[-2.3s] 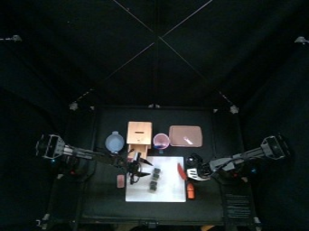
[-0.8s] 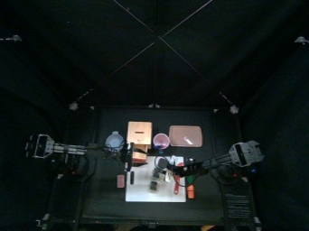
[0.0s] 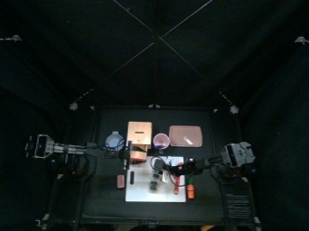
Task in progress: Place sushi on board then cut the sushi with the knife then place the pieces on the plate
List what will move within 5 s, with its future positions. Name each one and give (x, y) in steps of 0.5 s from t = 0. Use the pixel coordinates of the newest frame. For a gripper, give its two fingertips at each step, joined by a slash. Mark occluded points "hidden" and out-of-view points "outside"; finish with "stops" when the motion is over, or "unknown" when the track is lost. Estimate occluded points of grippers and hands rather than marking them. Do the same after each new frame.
dark green sushi piece: (157, 172) (164, 158) (170, 145) (177, 132) stops
dark green sushi piece: (155, 177) (155, 177) (155, 177) (155, 177) (155, 177) (156, 176) (156, 176) (156, 176) (167, 166) (180, 142) (182, 135)
robot's right gripper: (156, 174)/(157, 167) (167, 164)/(169, 158) (179, 140)/(183, 136) (172, 134)/(176, 131) (173, 137)/(179, 132) (164, 171)/(167, 162) (154, 181)/(155, 171) (155, 181)/(156, 174) (167, 167)/(170, 161) (180, 140)/(184, 136) (177, 137)/(182, 132)

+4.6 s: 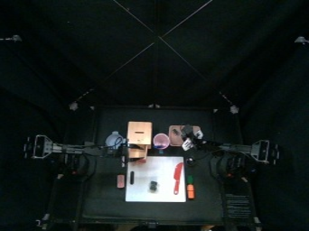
dark green sushi piece: (154, 186) (154, 186) (154, 186) (154, 186) (154, 186) (154, 186) (155, 185) (166, 169) (176, 157) (184, 148) (189, 140)
robot's right gripper: (180, 138)/(184, 135) (176, 137)/(183, 132) (174, 152)/(180, 144) (158, 181)/(160, 171) (153, 187)/(155, 177) (153, 188)/(155, 178) (156, 184)/(157, 177) (171, 163)/(174, 158) (173, 159)/(176, 153) (189, 143)/(193, 139) (190, 137)/(195, 134)

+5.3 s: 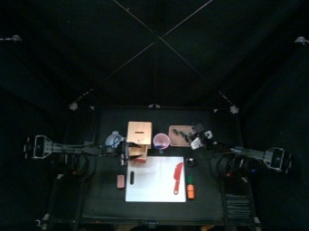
robot's right gripper: (188, 138)/(193, 134) (188, 139)/(193, 136) (188, 139)/(192, 136) (185, 138)/(190, 135) (184, 137)/(191, 132) (184, 144)/(192, 140) (186, 147)/(195, 144) (184, 145)/(193, 142) (184, 145)/(192, 143) (188, 144)/(196, 142) (191, 150)/(197, 144)

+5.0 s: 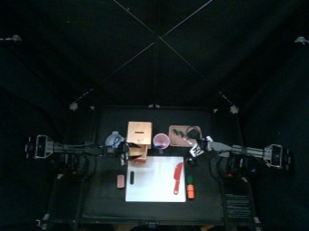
robot's right gripper: (191, 150)/(197, 144) (177, 161)/(180, 153) (156, 181)/(156, 172) (155, 184)/(156, 174) (154, 184)/(155, 173) (157, 182)/(158, 173) (176, 166)/(179, 158) (189, 147)/(194, 141) (191, 140)/(197, 135) (188, 143)/(194, 136) (171, 158)/(174, 148)

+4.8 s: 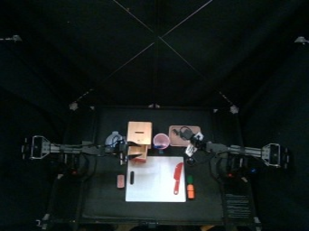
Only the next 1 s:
robot's left gripper: (141, 146)/(141, 157) (140, 147)/(139, 158) (124, 146)/(124, 158)
robot's right gripper: (176, 151)/(181, 142) (171, 162)/(172, 151) (182, 159)/(183, 147)

